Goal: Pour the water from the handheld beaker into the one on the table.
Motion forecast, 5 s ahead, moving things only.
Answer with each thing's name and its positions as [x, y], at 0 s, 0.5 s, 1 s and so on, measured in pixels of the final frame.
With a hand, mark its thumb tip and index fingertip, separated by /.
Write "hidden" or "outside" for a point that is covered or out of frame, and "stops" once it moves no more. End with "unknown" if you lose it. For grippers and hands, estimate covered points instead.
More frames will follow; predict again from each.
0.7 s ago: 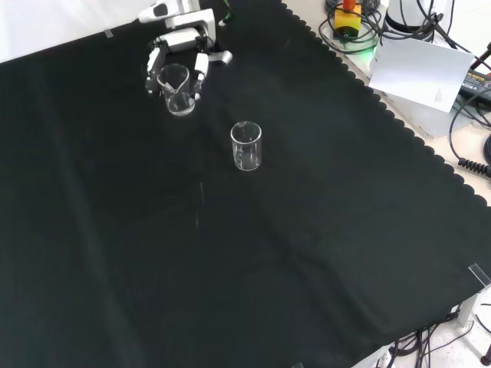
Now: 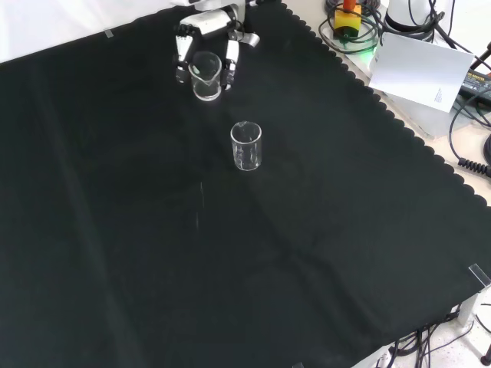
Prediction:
clear glass beaker: [206, 76] [218, 87] [230, 99] [236, 106] [237, 107] [237, 106] [236, 103] [236, 102] [236, 105] stops
five-fingered robot hand: [228, 84]/[181, 77] [242, 96]/[199, 91] [256, 108]/[216, 105] [262, 113]/[224, 114] [263, 113]/[226, 116] [262, 112]/[226, 114] [261, 108]/[225, 111] [261, 107]/[225, 111] [260, 109]/[226, 115] [260, 111]/[226, 120] [260, 109]/[226, 123]

